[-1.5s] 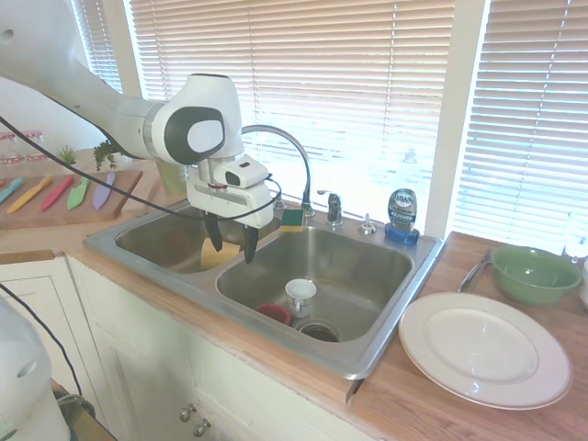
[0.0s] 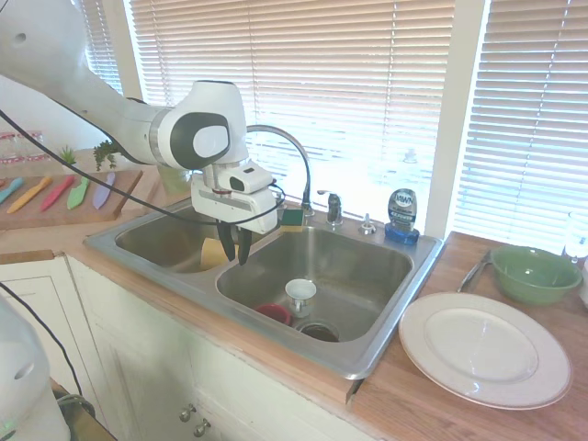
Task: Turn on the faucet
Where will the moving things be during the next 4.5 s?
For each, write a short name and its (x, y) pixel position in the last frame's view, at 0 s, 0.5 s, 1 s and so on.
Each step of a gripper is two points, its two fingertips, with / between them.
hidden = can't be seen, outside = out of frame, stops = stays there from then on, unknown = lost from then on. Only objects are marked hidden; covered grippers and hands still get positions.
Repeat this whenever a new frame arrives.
gripper: (245, 264)/(233, 259) (266, 246)/(265, 246) (295, 227)/(295, 227) (311, 214)/(311, 214) (322, 196)/(322, 196) (326, 185)/(326, 185) (328, 180)/(328, 180) (315, 208)/(315, 208) (288, 228)/(288, 228) (261, 239)/(261, 239)

